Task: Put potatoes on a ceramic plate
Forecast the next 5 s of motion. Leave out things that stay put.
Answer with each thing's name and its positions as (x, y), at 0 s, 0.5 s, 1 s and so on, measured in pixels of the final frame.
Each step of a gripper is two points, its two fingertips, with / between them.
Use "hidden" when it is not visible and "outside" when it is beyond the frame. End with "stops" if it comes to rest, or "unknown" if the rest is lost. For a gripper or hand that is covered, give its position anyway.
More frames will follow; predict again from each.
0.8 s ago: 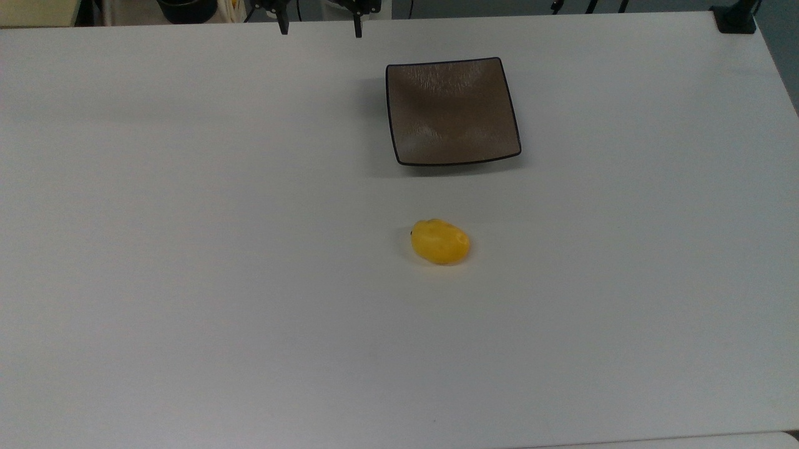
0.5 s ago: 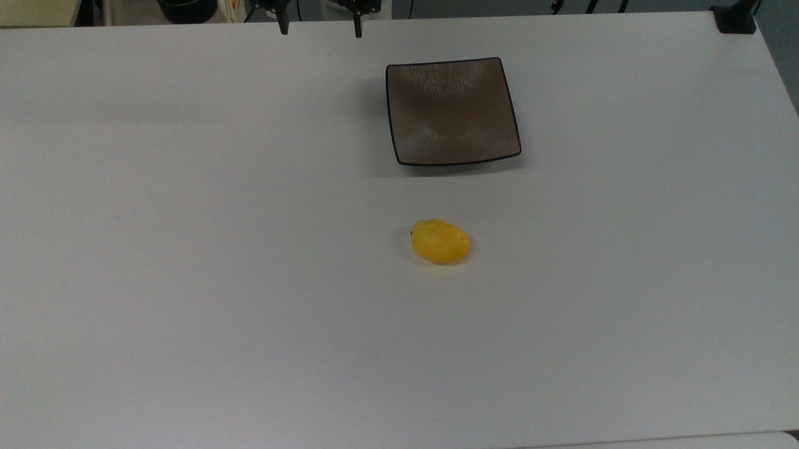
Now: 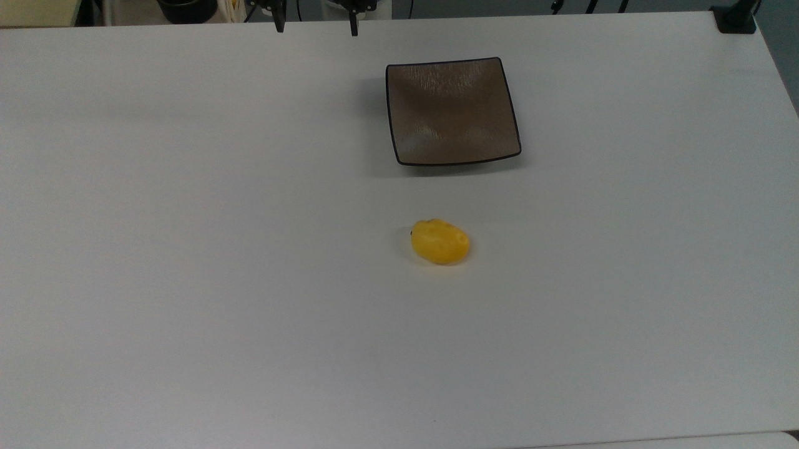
gripper: (284, 28)/(351, 31) (288, 25)/(355, 32) (321, 36)/(384, 54) (343, 78)/(395, 107) (372, 121)/(394, 165) (419, 154)/(425, 201) (434, 182)/(438, 228) (437, 202)/(439, 248) (433, 217)/(437, 262) (428, 243)/(435, 274) (431, 244)/(438, 274)

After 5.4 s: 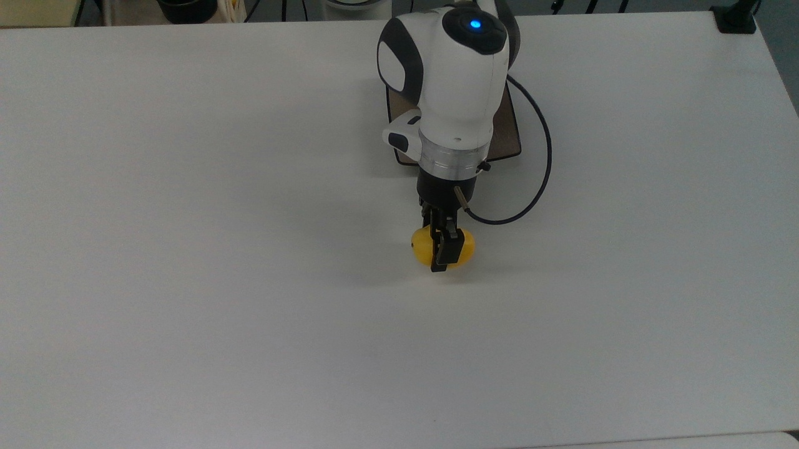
yellow potato: (443, 246) (442, 209) (446, 158) (450, 126) (448, 119) (439, 111) stops
gripper: (428, 238)/(437, 269) (425, 205)/(437, 235) (426, 148)/(447, 177) (437, 119)/(465, 145) (434, 111)/(474, 146) (433, 111)/(475, 145) (428, 100)/(482, 119) (388, 60)/(448, 63) (327, 28)/(390, 26) (286, 28)/(350, 31) (282, 42)/(345, 46)

